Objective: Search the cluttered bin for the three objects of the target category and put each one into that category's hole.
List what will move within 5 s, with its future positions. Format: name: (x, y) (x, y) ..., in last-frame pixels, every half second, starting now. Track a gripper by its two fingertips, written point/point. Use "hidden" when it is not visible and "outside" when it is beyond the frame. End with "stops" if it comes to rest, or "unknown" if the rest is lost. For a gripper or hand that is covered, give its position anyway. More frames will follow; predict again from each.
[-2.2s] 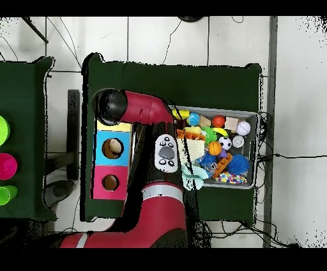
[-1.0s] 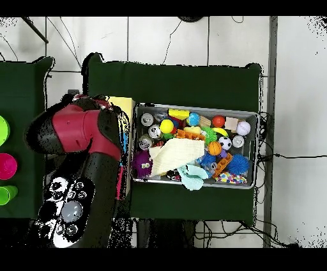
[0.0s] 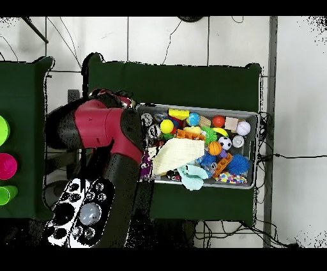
gripper: (129, 92)/(129, 92) (130, 93)/(130, 93) (127, 93)/(127, 93) (124, 94)/(124, 94) (123, 94)/(123, 94) (122, 94)/(122, 94) (126, 102)/(126, 102) (126, 106)/(126, 106) (126, 110)/(126, 110) (121, 107)/(121, 107) (113, 106)/(113, 106)

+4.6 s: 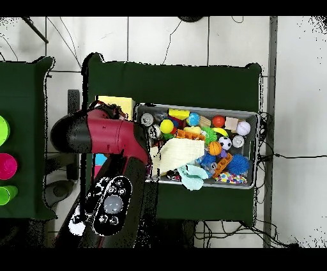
gripper: (119, 106)/(119, 106) (112, 106)/(112, 106) (110, 107)/(110, 107) (112, 110)/(112, 110) (116, 115)/(116, 115) (118, 121)/(118, 121) (111, 123)/(111, 123) (108, 124)/(108, 124) (107, 122)/(107, 122) (108, 122)/(108, 122) (111, 119)/(111, 119)

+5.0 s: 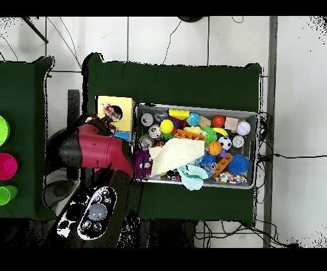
gripper: (112, 119)/(112, 119) (117, 111)/(117, 111) (118, 109)/(118, 109) (120, 113)/(120, 113) (121, 111)/(121, 111) (123, 113)/(123, 113) (116, 108)/(116, 108) (113, 103)/(113, 103) (113, 102)/(113, 102) (114, 109)/(114, 109) (113, 120)/(113, 120)

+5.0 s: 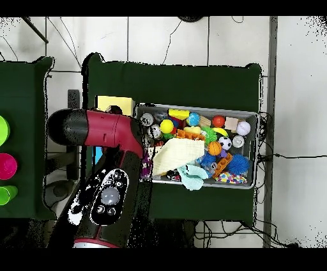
gripper: (113, 120)/(113, 120) (112, 120)/(112, 120) (116, 117)/(116, 117) (140, 112)/(140, 112) (175, 103)/(175, 103) (209, 110)/(209, 110) (230, 131)/(230, 131) (230, 151)/(230, 151) (223, 160)/(223, 160) (221, 163)/(221, 163) (225, 171)/(225, 171)

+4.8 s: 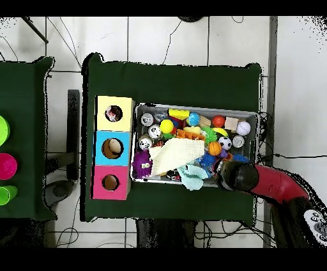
gripper: (223, 168)/(223, 168) (226, 174)/(226, 174) (223, 174)/(231, 177) (222, 174)/(231, 178) (221, 173)/(230, 176) (222, 173)/(228, 174) (224, 173)/(224, 173) (224, 169)/(224, 169) (223, 152)/(223, 152) (214, 138)/(214, 138) (182, 122)/(182, 122)

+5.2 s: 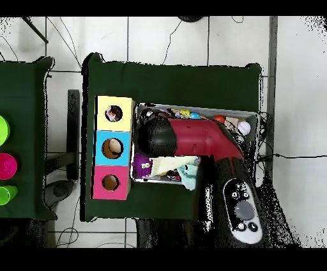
multicolored polka-dot beanbag: hidden hidden hidden hidden (124, 116) (119, 117) (115, 117) (115, 115) (116, 115) (119, 114) (120, 114)
gripper: (164, 115)/(164, 115) (130, 104)/(130, 104) (115, 106)/(115, 106) (117, 113)/(117, 113) (123, 114)/(123, 114) (116, 116)/(116, 116) (110, 117)/(110, 117) (110, 114)/(110, 114) (110, 110)/(119, 114) stops

